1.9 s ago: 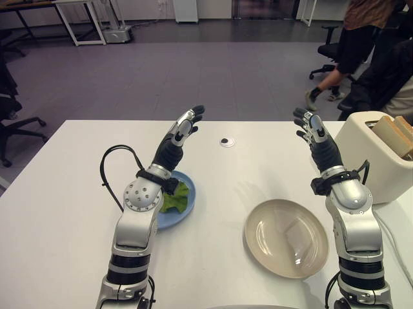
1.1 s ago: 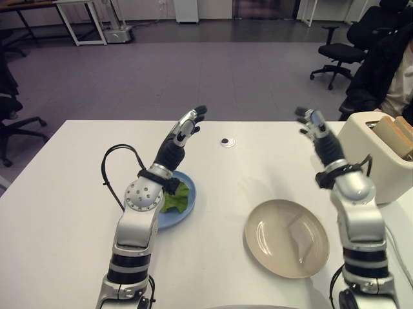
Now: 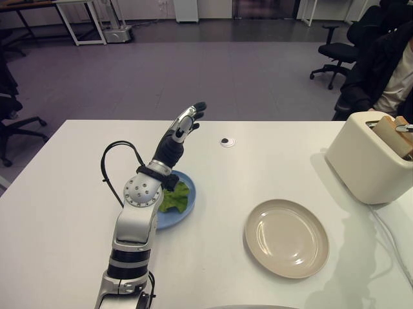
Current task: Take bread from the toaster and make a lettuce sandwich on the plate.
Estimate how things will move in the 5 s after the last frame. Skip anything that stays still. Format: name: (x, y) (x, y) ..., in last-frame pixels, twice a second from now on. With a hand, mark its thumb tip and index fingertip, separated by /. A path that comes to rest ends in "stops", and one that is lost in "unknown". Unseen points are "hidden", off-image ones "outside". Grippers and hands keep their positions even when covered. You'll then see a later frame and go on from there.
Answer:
white bread slice: (390, 141) (392, 141) (392, 141) (391, 141) (388, 138) (351, 97) (304, 232) (293, 238) (290, 238) stops
white bread slice: (403, 136) (403, 136) (403, 136) (402, 136) (401, 137) (394, 139) stops
green lettuce leaf: (163, 196) (163, 196) (163, 196) (163, 196) (163, 196) (163, 196) (163, 196) (163, 196) (163, 196) (163, 196) (164, 208)
blue plate: (159, 200) (159, 200) (159, 200) (159, 200) (159, 200) (159, 200) (159, 200) (159, 200) (159, 200) (159, 200) (162, 208)
left robot hand: (194, 109)/(205, 104) (191, 109)/(202, 104) (190, 109)/(202, 103) (190, 108)/(201, 103) (189, 108)/(201, 102) (190, 109)/(202, 103) (194, 109)/(206, 104) (196, 113)/(208, 107) (182, 151)/(191, 134) (166, 191)/(174, 162) (176, 195)/(188, 186)
right robot hand: (396, 129)/(410, 126) (400, 130)/(412, 126) outside outside (405, 136)/(410, 126) (362, 85)/(367, 68) (294, 215)/(280, 202) (286, 219)/(274, 206) (293, 184)/(279, 178) (301, 152)/(284, 152) (299, 151)/(282, 152)

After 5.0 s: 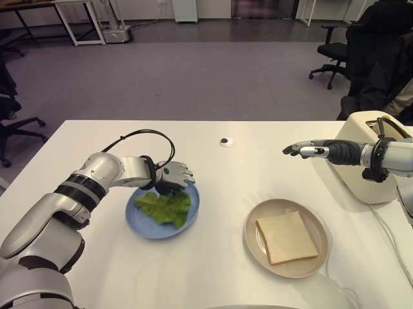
green lettuce leaf: (165, 208) (163, 212) (163, 212) (163, 212) (167, 205) (185, 186) (199, 200) (193, 208) (186, 216) (183, 217) (192, 215)
blue plate: (163, 208) (160, 210) (160, 210) (160, 210) (165, 204) (186, 190) (200, 204) (196, 211) (191, 217) (187, 220) (192, 217)
left robot hand: (176, 195)/(188, 186) (177, 196)/(190, 190) (165, 200)/(177, 189) (163, 210)/(177, 193) (176, 231)/(195, 207) (181, 220)/(194, 210) (187, 230)/(201, 217) (188, 233)/(201, 212) (188, 235)/(202, 206) (191, 226)/(204, 203) (214, 205)/(228, 200)
right robot hand: (299, 151)/(283, 152) (295, 153)/(279, 154) (294, 154)/(279, 154) (292, 154)/(278, 155) (288, 156)/(274, 157) (283, 158)/(268, 158) (281, 159)/(267, 159) (281, 160)/(267, 160) stops

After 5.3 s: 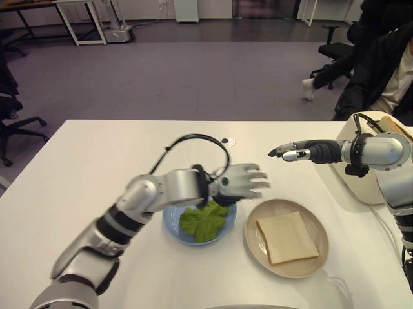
white bread slice: (393, 140) (393, 140) (393, 140) (393, 140) (393, 140) (393, 140) (393, 140) (393, 140) (394, 140) (394, 140) (381, 96)
green lettuce leaf: (204, 221) (196, 223) (189, 225) (194, 214) (204, 191) (259, 206) (280, 232) (282, 236) stops
left robot hand: (242, 199)/(261, 196) (241, 225)/(252, 214) (197, 233)/(207, 207) (198, 220)/(211, 197) (204, 190)/(216, 175) (261, 201)/(274, 190) (284, 234)/(302, 218) (263, 215)/(276, 194) (235, 183)/(239, 157) (206, 151)/(203, 120) (202, 147)/(198, 115)
right robot hand: (283, 156)/(268, 154) (286, 153)/(273, 152) (286, 157)/(272, 154) (281, 158)/(267, 155) (280, 157)/(266, 153) (287, 146)/(278, 143) (292, 139)/(285, 136) (315, 136)/(313, 132) (343, 133)/(347, 127) (371, 129)/(381, 122) (370, 85)/(380, 70)

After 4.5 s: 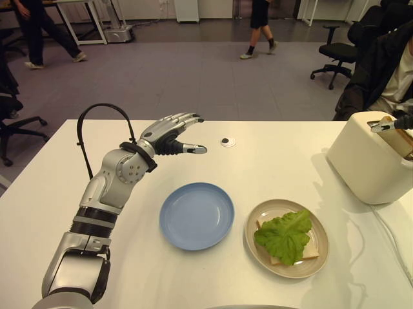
white bread slice: (287, 238) (287, 238) (287, 238) (287, 238) (287, 238) (287, 238) (294, 239) (298, 235) (284, 228) (274, 232) (275, 229)
white bread slice: (394, 140) (381, 96) (356, 89) (299, 210) (292, 234) (290, 231) (293, 231) (293, 226) (279, 220) (268, 224) (268, 222)
green lettuce leaf: (283, 236) (283, 236) (283, 236) (283, 236) (283, 236) (283, 235) (289, 235) (292, 230) (278, 224) (268, 227) (268, 225)
beige plate: (286, 238) (286, 238) (286, 238) (286, 238) (286, 238) (286, 238) (292, 238) (296, 233) (282, 226) (272, 230) (274, 227)
left robot hand: (206, 151)/(203, 120) (202, 147)/(198, 115) (200, 144)/(195, 111) (204, 143)/(199, 109) (218, 176)/(225, 142) (262, 295)/(308, 260) (269, 270)/(295, 243) (265, 267)/(288, 244) (262, 255)/(277, 240) (256, 258)/(263, 257) (231, 279)/(240, 277)
right robot hand: (371, 129)/(381, 122) (370, 85)/(380, 70) (353, 78)/(358, 58) (289, 193)/(272, 182) (281, 216)/(268, 204) (280, 214)/(268, 203) (276, 202)/(264, 198) (276, 160)/(268, 167) (294, 172)/(283, 176) (303, 260)/(293, 253) (309, 297)/(298, 291)

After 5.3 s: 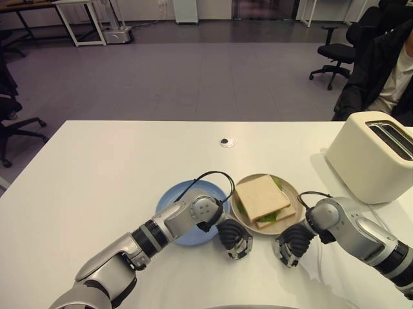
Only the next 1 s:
white bread slice: (267, 206) (260, 169) (260, 169)
white bread slice: (263, 198) (256, 163) (256, 163)
green lettuce leaf: (262, 201) (256, 166) (256, 166)
beige plate: (267, 204) (261, 168) (261, 168)
left robot hand: (234, 257)/(243, 256) (235, 203)/(241, 200) (243, 110)/(255, 109)
right robot hand: (288, 265)/(279, 258) (276, 211)/(270, 203) (277, 102)/(267, 112)

